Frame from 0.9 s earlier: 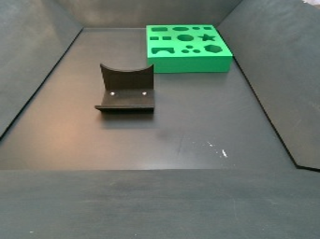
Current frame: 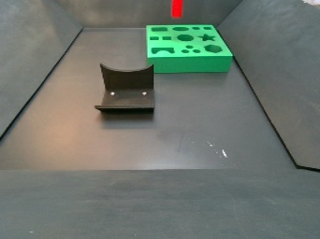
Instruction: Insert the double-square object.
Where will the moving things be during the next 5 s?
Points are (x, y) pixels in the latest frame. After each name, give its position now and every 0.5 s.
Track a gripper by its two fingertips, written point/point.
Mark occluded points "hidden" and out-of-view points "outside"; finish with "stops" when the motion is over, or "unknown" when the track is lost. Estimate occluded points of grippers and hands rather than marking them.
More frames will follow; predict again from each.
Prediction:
red double-square peg: (178, 2) (174, 17) (164, 19) (162, 19) (164, 20) (166, 20) (164, 20) (162, 19) (161, 21) (161, 30) (159, 35)
robot gripper: outside (182, 11)/(168, 11) (170, 15)/(158, 14) (167, 17)/(158, 14) (167, 18)/(162, 15) (167, 18)/(165, 15) (164, 18)/(163, 15) (161, 18)/(162, 15) (161, 20)/(161, 17) (161, 28)/(161, 25) (158, 34)/(159, 31)

